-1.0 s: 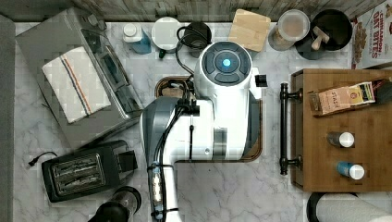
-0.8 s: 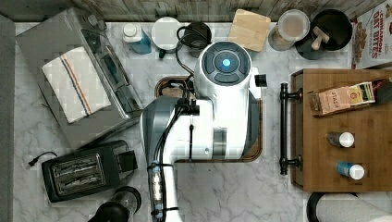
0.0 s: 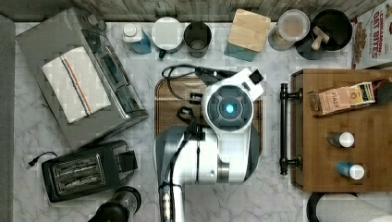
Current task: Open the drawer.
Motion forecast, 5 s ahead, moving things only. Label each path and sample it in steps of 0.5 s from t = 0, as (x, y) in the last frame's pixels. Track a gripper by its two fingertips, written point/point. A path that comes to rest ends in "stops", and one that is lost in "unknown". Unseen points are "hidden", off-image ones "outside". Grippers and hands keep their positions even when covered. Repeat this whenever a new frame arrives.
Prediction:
wooden drawer with black handle: (341, 129) (341, 129) (341, 129) (341, 129) (341, 129) (341, 129) (341, 129) (340, 129) (336, 129) (319, 129) (295, 129)
gripper: (235, 103)/(205, 98) (260, 120)/(230, 118) (294, 127)/(265, 122) (301, 127)/(273, 121) (301, 117)/(272, 115) (298, 114)/(271, 112) (292, 120)/(266, 117) (291, 121)/(266, 119) (288, 121)/(263, 117) (275, 119)/(251, 114) (245, 117)/(221, 112)

